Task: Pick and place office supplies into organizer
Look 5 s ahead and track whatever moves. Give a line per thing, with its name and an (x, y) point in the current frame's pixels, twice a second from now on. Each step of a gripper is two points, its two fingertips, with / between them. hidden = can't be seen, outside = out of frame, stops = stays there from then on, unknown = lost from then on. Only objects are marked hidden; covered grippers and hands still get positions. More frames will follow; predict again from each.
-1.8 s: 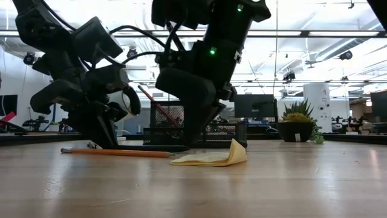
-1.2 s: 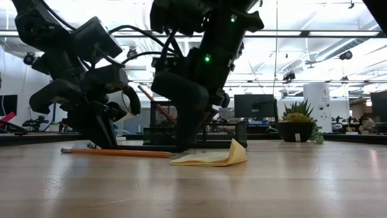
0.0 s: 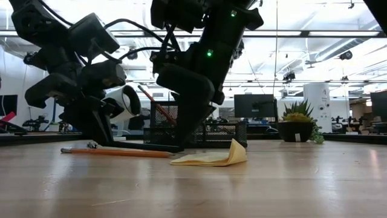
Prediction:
black pen: (141, 146) (143, 145) (145, 134) (144, 132) (137, 133) (136, 139) (136, 144) (133, 146) (130, 145) (128, 116) (152, 79)
robot's left gripper: (112, 143)/(109, 143) (113, 139)/(110, 139) (120, 118)/(117, 118) (122, 114)/(119, 114) (124, 114)/(122, 113) (118, 121)/(115, 120) (120, 130)/(111, 132) (116, 146)/(104, 149) (111, 152)/(111, 152) (118, 107)/(118, 107) (141, 68)/(141, 68)
robot's right gripper: (179, 143)/(180, 142) (174, 150)/(176, 149) (177, 152)/(177, 151) (178, 154)/(178, 154) (170, 155)/(170, 155) (171, 159)/(171, 159) (172, 159)/(172, 159) (172, 159)/(172, 159) (172, 159)/(172, 159) (197, 125)/(197, 124) (206, 101)/(206, 101)

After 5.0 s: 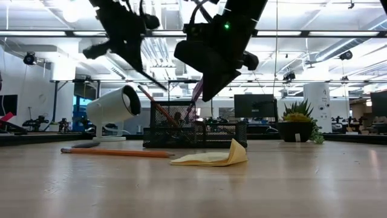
black pen: (152, 79) (164, 104) (166, 108) stops
orange pencil: (117, 153) (117, 153) (117, 153) (117, 153) (117, 153) (117, 152) (116, 149) (115, 144) (115, 144) (115, 143) (118, 137)
robot's left gripper: (141, 68)/(141, 68) (155, 88)/(155, 88) (163, 87)/(157, 91) (124, 66)/(115, 66) (84, 100)/(77, 100) (87, 111)/(81, 110) (88, 126)/(82, 126) (90, 109)/(84, 108) (81, 121)/(67, 118) (77, 136)/(66, 136) (73, 137)/(72, 137)
robot's right gripper: (206, 101)/(206, 101) (211, 99)/(211, 99) (217, 101)/(217, 101) (213, 107)/(213, 107) (178, 135)/(178, 135) (172, 146)/(172, 146) (165, 157)/(165, 157) (168, 160)/(168, 160) stops

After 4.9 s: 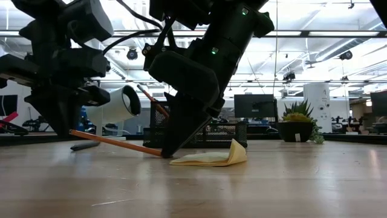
orange pencil: (115, 143) (128, 115) (140, 88) (149, 88) (155, 100) (157, 103) (157, 104) (157, 104) (157, 104) (159, 104) (160, 106)
black retractable pen: (86, 145) (86, 145) (86, 145) (86, 145) (86, 145) (86, 145) (86, 145) (86, 145) (86, 145) (70, 145) (58, 145)
robot's left gripper: (72, 137)/(71, 137) (90, 114)/(89, 114) (121, 54)/(121, 54) (136, 71)/(136, 71) (150, 80)/(147, 81) (149, 57)/(145, 60) (111, 53)/(110, 54) (84, 108)/(88, 107) (100, 127)/(104, 127) (101, 144)/(106, 144) (94, 131)/(95, 130)
robot's right gripper: (169, 159)/(169, 159) (196, 145)/(196, 145) (213, 130)/(213, 130) (212, 128)/(212, 128) (212, 126)/(212, 126) (212, 127)/(212, 127) (214, 129)/(214, 129) (222, 147)/(222, 147) (216, 144)/(218, 144) (216, 145)/(220, 143) (216, 145)/(221, 144)

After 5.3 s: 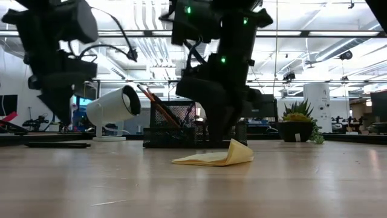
black retractable pen: (57, 145) (44, 145) (35, 151) (35, 151) (35, 151) (34, 153) stops
robot's left gripper: (70, 124)/(70, 124) (50, 147)/(50, 148) (64, 117)/(64, 116) outside outside outside outside outside outside outside outside
robot's right gripper: (214, 143)/(220, 141) (202, 131)/(207, 130) (204, 132)/(209, 131) (163, 116)/(167, 117) (134, 96)/(139, 99) (136, 99)/(140, 101) (136, 99)/(140, 101) (136, 99)/(141, 101) (139, 102)/(143, 104) stops

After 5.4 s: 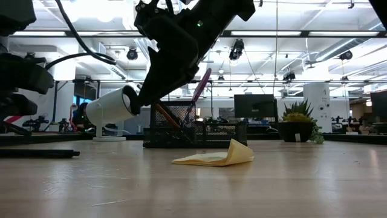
black retractable pen: (31, 154) (42, 148) (50, 149) (60, 152) (71, 152) (73, 152) (74, 152) (74, 152) (74, 152) (77, 151) (78, 150)
robot's left gripper: outside outside outside outside (1, 164)/(1, 164) (6, 149)/(6, 149) (21, 158)/(21, 158) (20, 152)/(20, 152) (28, 144)/(28, 144) (24, 159)/(18, 157) (24, 151)/(21, 150)
robot's right gripper: (139, 104)/(144, 104) (140, 105)/(144, 105) (119, 107)/(124, 108) (116, 144)/(123, 142) (110, 152)/(117, 149) (114, 152)/(121, 150) (115, 152)/(121, 150) (126, 147)/(130, 144) stops

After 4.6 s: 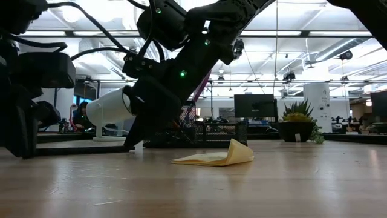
black retractable pen: (77, 151) (78, 150) (81, 150) (87, 151) (92, 150) (102, 150) (111, 150) (124, 148) stops
robot's left gripper: (22, 166)/(17, 165) (25, 144)/(23, 143) (24, 155)/(22, 154) (28, 158)/(26, 158) (35, 162)/(33, 162) (45, 173)/(43, 173) (65, 152)/(64, 152) (67, 129)/(66, 129) (78, 128)/(77, 128) (83, 130)/(83, 130) (85, 128)/(85, 127)
robot's right gripper: (127, 146)/(131, 143) (127, 144)/(131, 141) (127, 143)/(130, 139) (127, 142)/(130, 139) (135, 148)/(136, 145) (137, 150)/(138, 149) (147, 157)/(147, 156) (151, 138)/(151, 138) (146, 133)/(146, 130) (150, 151)/(150, 147) (162, 159)/(162, 158)

